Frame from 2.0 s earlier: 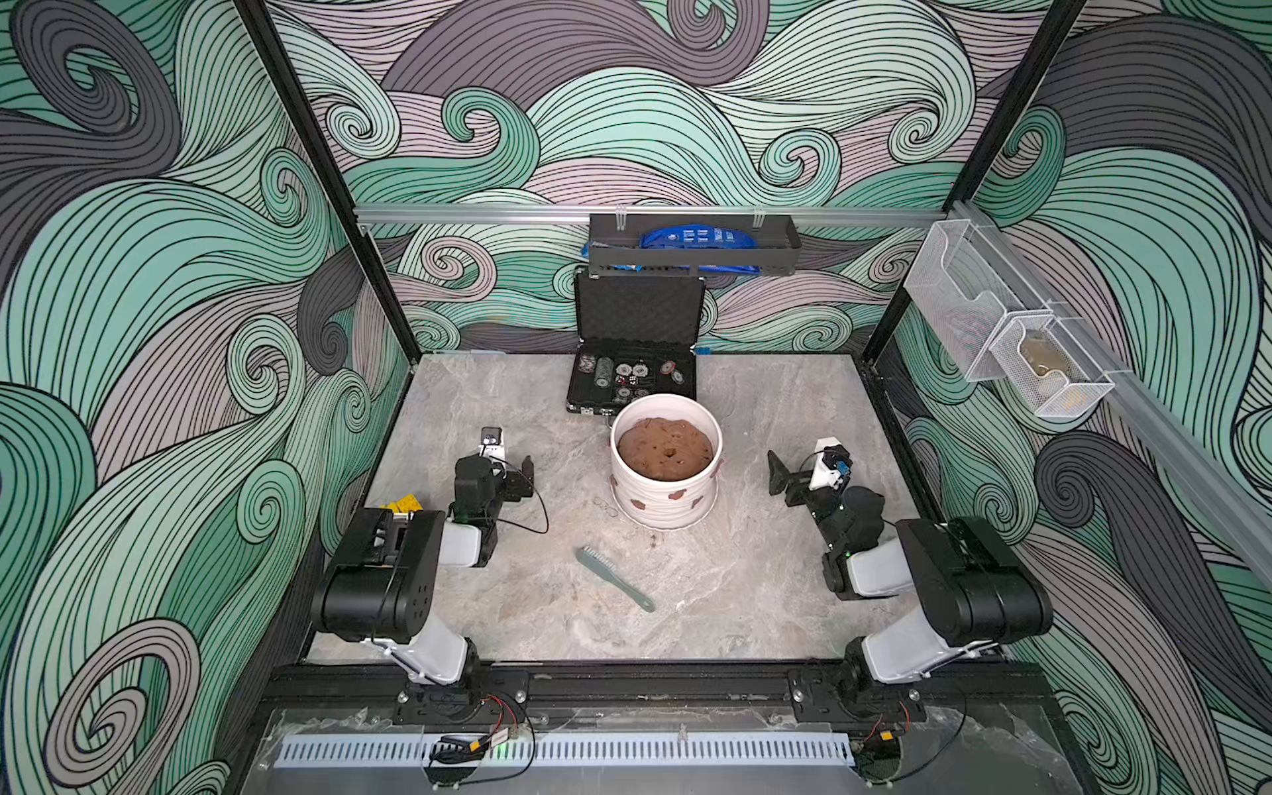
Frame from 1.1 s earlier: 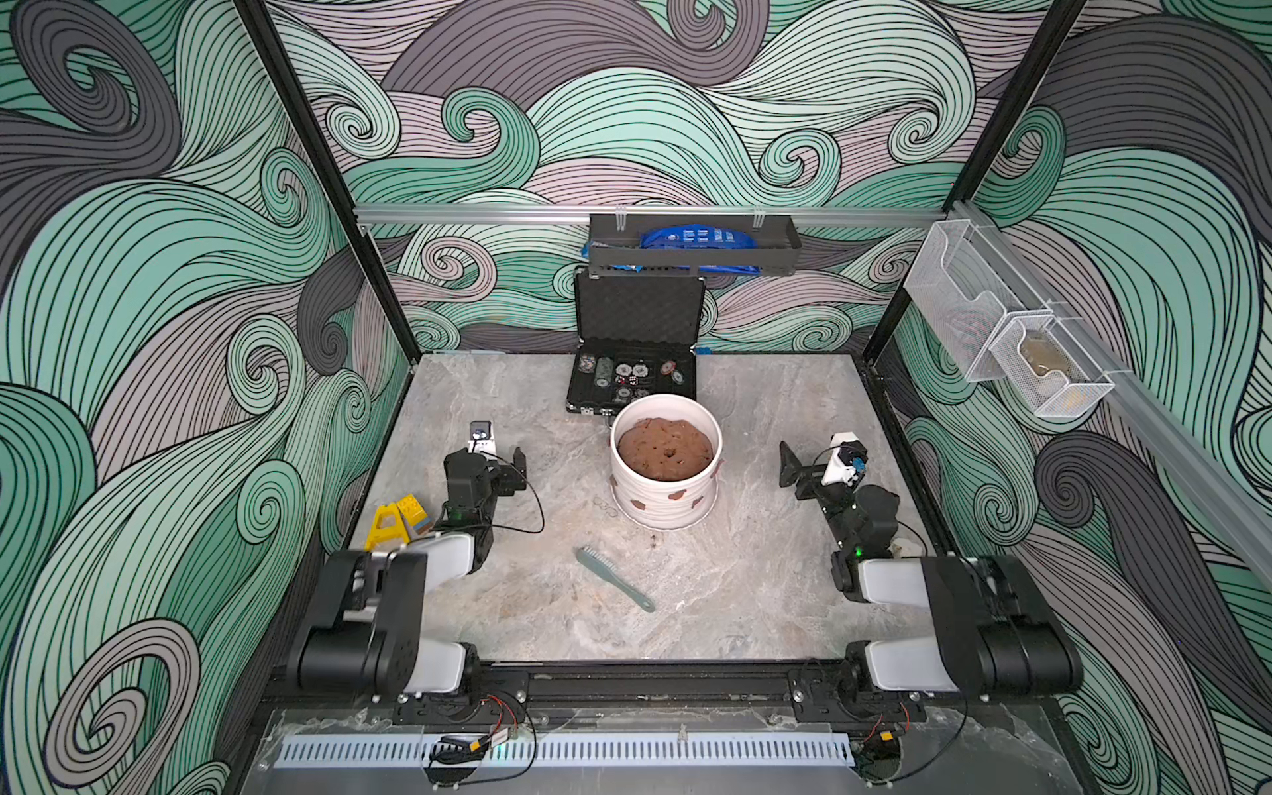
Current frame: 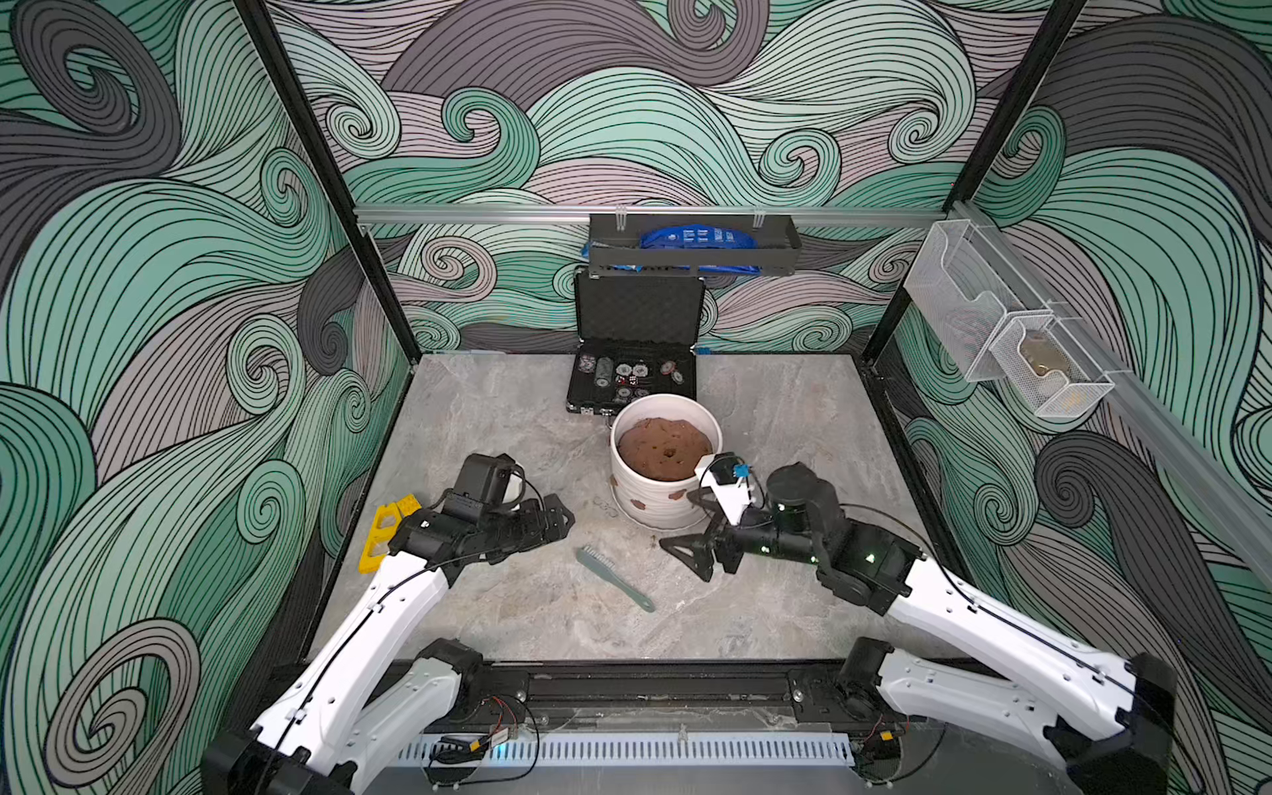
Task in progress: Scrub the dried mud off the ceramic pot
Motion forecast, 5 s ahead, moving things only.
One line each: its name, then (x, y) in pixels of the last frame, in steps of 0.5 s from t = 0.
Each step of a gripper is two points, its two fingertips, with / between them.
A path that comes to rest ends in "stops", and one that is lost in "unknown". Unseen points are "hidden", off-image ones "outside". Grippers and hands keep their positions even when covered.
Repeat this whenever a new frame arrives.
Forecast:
green scrub brush: (614, 578) (614, 578) (614, 578) (614, 578) (618, 565) (627, 532) (634, 517) (637, 518) stops
robot's left gripper: (527, 537)/(572, 519) (549, 565)/(592, 538) (549, 567)/(592, 537) (550, 566)/(592, 537) (546, 566)/(588, 537) (574, 514)/(606, 487) (590, 495)/(613, 472) (602, 496)/(617, 480) (604, 493)/(615, 481) stops
robot's right gripper: (662, 543)/(687, 496) (637, 614)/(660, 574) (632, 607)/(644, 584) (625, 593)/(631, 581) (624, 585)/(625, 583) (623, 535)/(624, 533) (626, 526)/(627, 524) (627, 524)/(627, 523) (627, 529)/(628, 527) (625, 521)/(629, 512) (633, 518)/(634, 515)

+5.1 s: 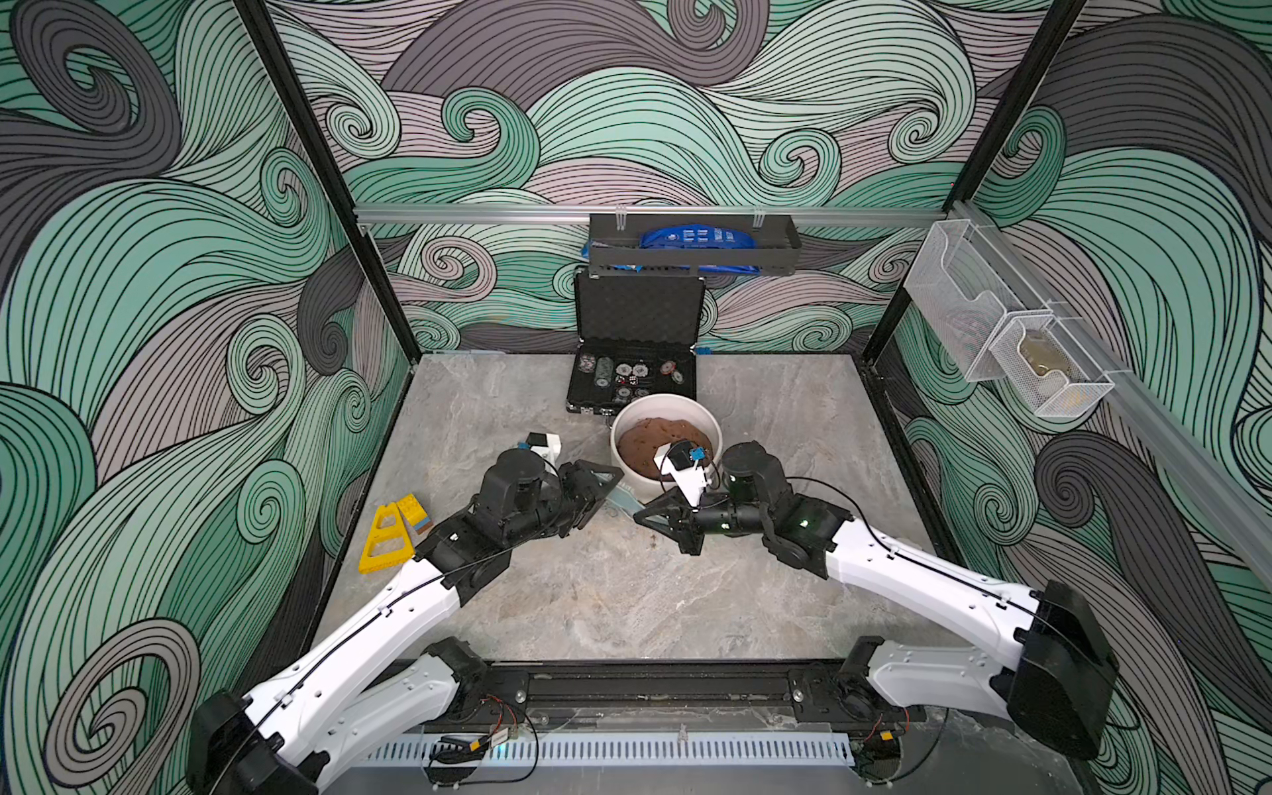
green scrub brush: (646, 513) (659, 507) (672, 519) (674, 520) (674, 517) (674, 517) (675, 517) (672, 514) (672, 523) stops
dried mud flake: hidden hidden (638, 503) (638, 503) hidden hidden hidden hidden hidden (630, 580) (630, 580)
robot's left gripper: (609, 489)/(621, 472) (583, 472)/(621, 448) (589, 454)/(624, 442) (603, 458)/(626, 452) (614, 466)/(631, 461) (618, 465)/(627, 462) (616, 457)/(623, 455) stops
robot's right gripper: (635, 517)/(636, 515) (673, 521)/(674, 519) (692, 538)/(693, 535) (691, 535)/(692, 532) (693, 531)/(694, 528) (693, 535)/(694, 532) (689, 534)/(690, 531) (684, 527)/(685, 525) (686, 532)/(687, 530) (684, 538)/(684, 535) (692, 544)/(693, 542)

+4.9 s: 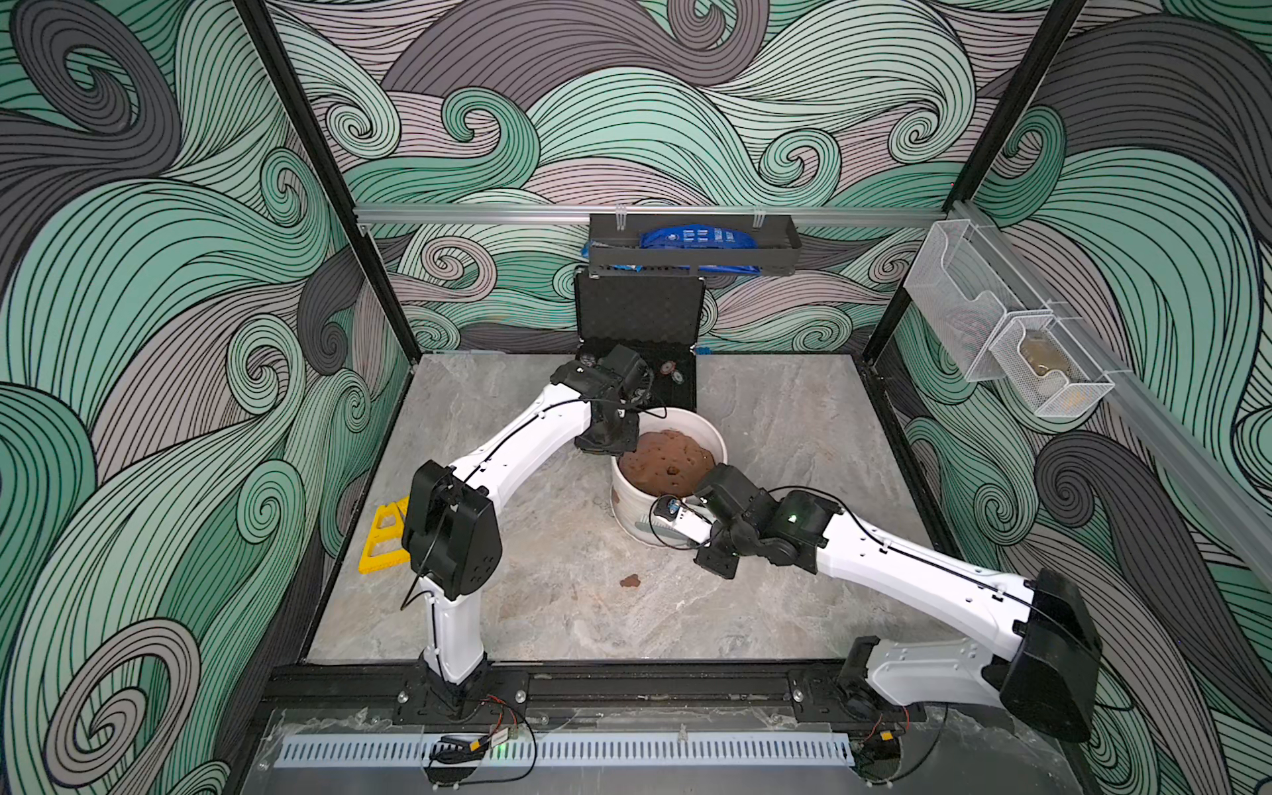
robot's left gripper: (612, 449)/(618, 449) (612, 447)/(618, 448) (612, 447)/(619, 447) (612, 445)/(618, 446) (611, 439)/(617, 441) (588, 439)/(620, 440) (592, 479)/(624, 471) (610, 484)/(625, 480) (610, 480)/(619, 478) (613, 467)/(619, 467) (613, 463)/(619, 463)

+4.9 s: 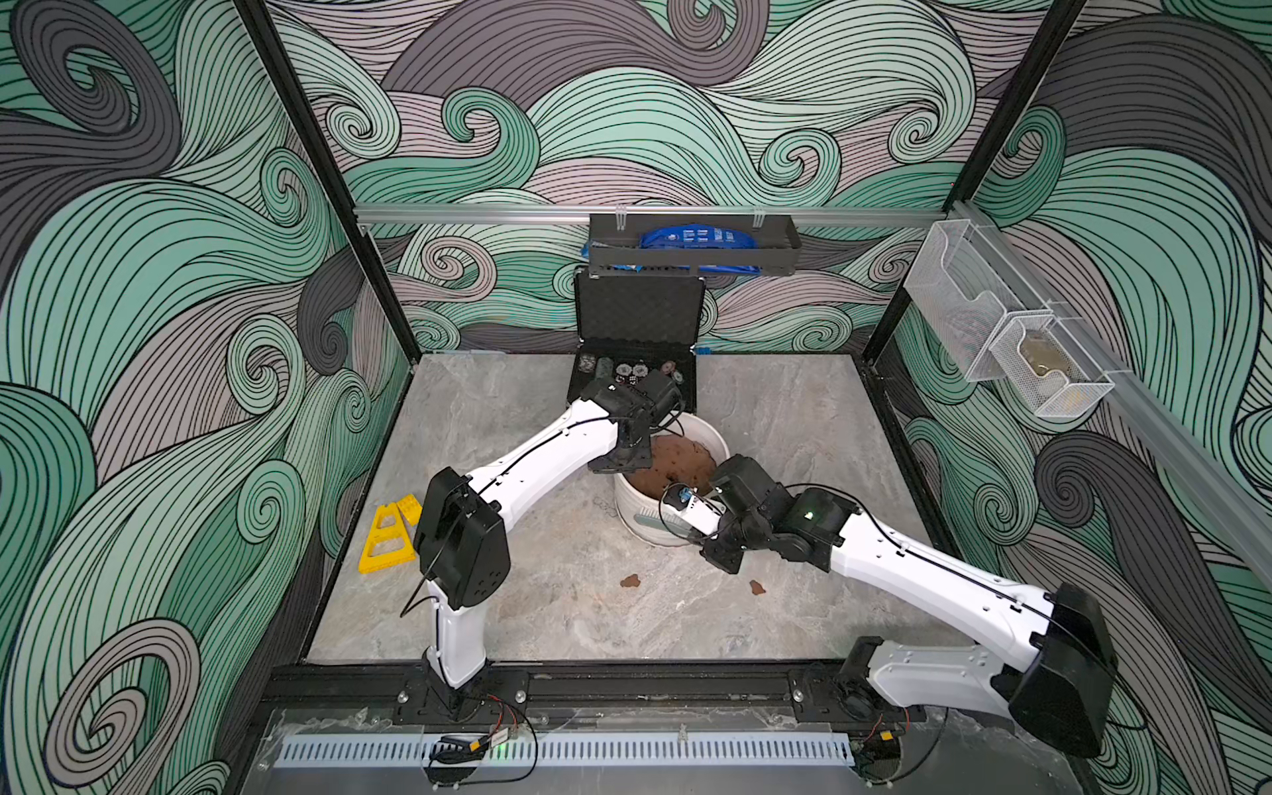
robot's left gripper: (613, 464)/(619, 464) (614, 455)/(620, 456) (613, 442)/(619, 444) (614, 442)/(619, 444) (614, 442)/(619, 444) (615, 438)/(620, 440) (613, 430)/(627, 437) (588, 431)/(622, 434) (596, 479)/(625, 474) (609, 494)/(626, 490) (611, 489)/(619, 487)

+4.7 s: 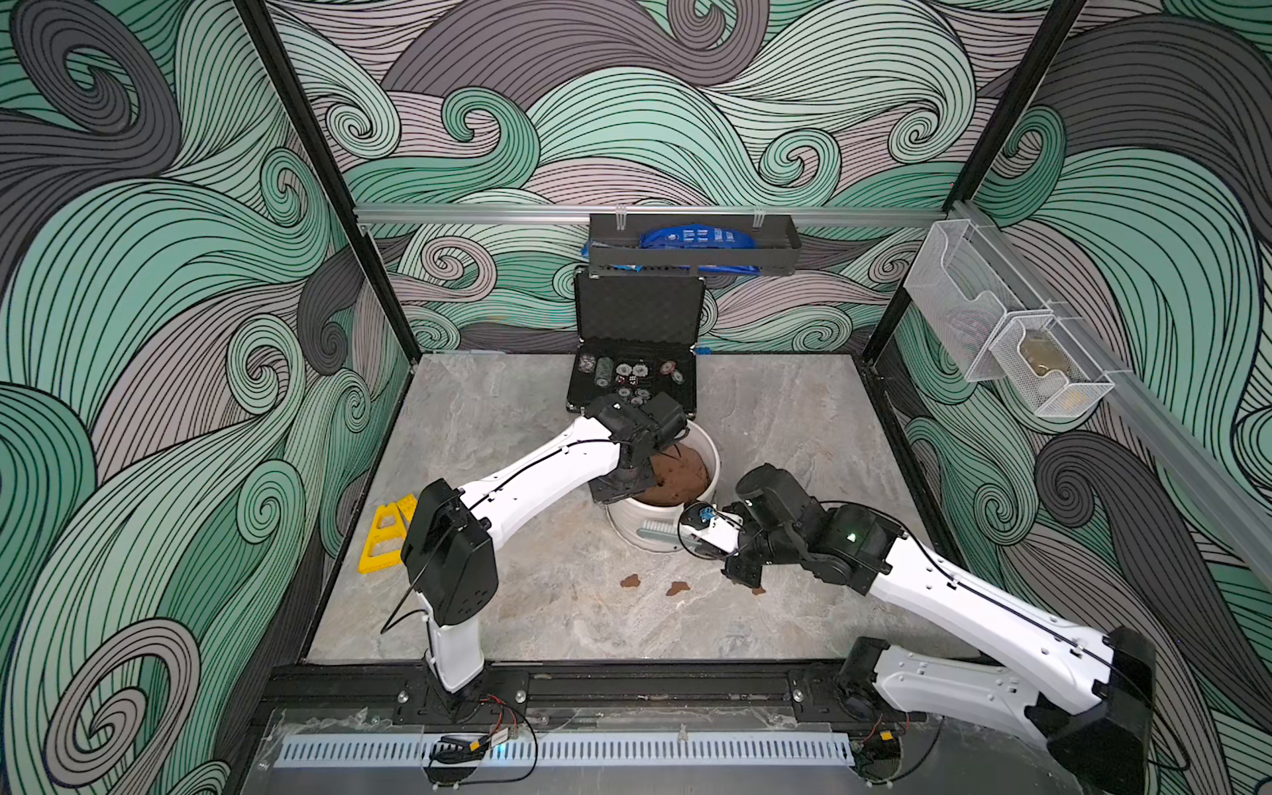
robot's left gripper: (612, 494)/(624, 491) (610, 487)/(618, 485) (609, 469)/(616, 469) (609, 461)/(616, 461) (611, 460)/(617, 461) (611, 459)/(617, 460) (618, 450)/(623, 453) (623, 446)/(628, 449) (623, 446)/(629, 449) (624, 443)/(637, 450) (601, 444)/(637, 450)
robot's right gripper: (698, 550)/(698, 547) (695, 552)/(696, 549) (694, 552)/(694, 549) (695, 555)/(696, 552) (698, 557)/(698, 555) (705, 567)/(705, 565) (706, 564)/(706, 561) (710, 555)/(710, 552) (720, 564)/(720, 561) (710, 562)/(710, 559) (705, 561)/(705, 558)

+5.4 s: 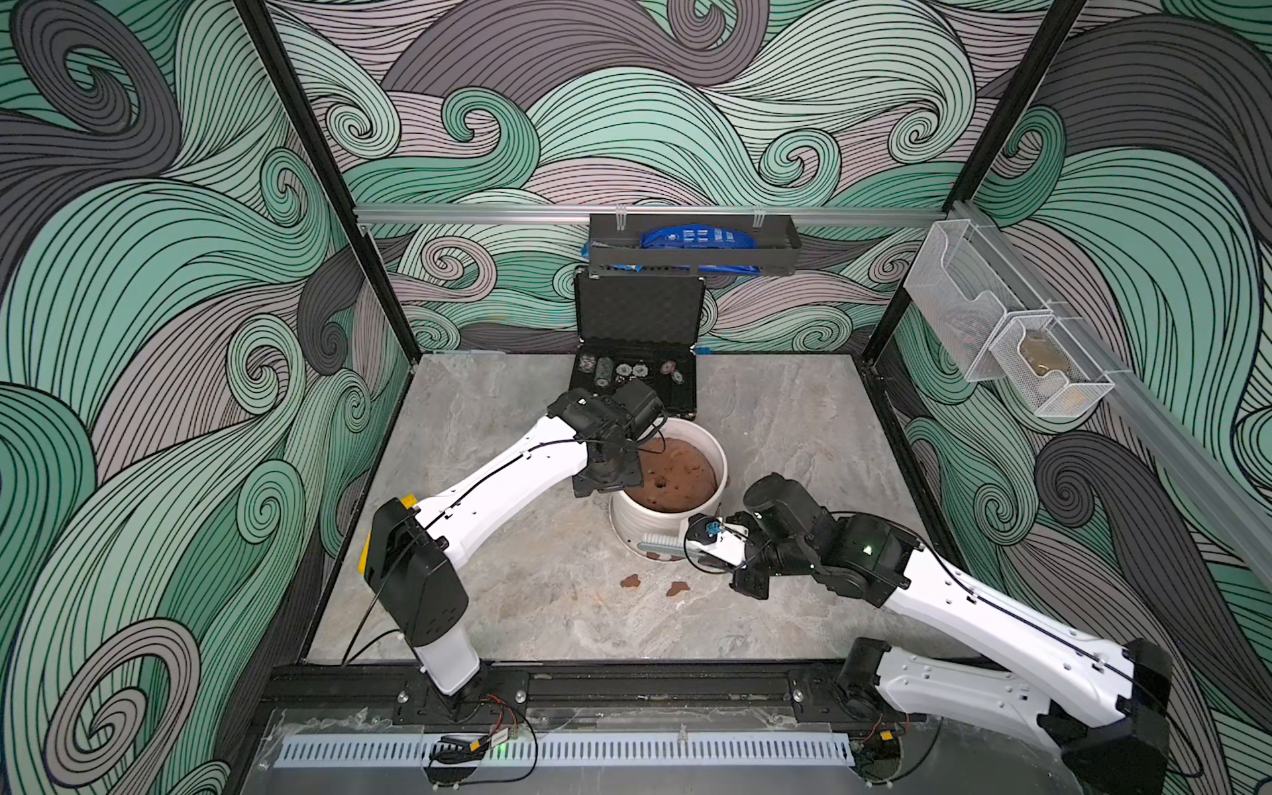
green scrub brush: (684, 547) (684, 547) (684, 547) (682, 539) (683, 533) (686, 542) (687, 549) (681, 551) (680, 551) (684, 555) (687, 572)
robot's left gripper: (593, 486)/(628, 480) (615, 499)/(633, 495) (614, 492)/(621, 490) (618, 476)/(624, 476) (622, 471)/(628, 471) (620, 469)/(627, 470) (620, 463)/(627, 465) (617, 451)/(622, 454) stops

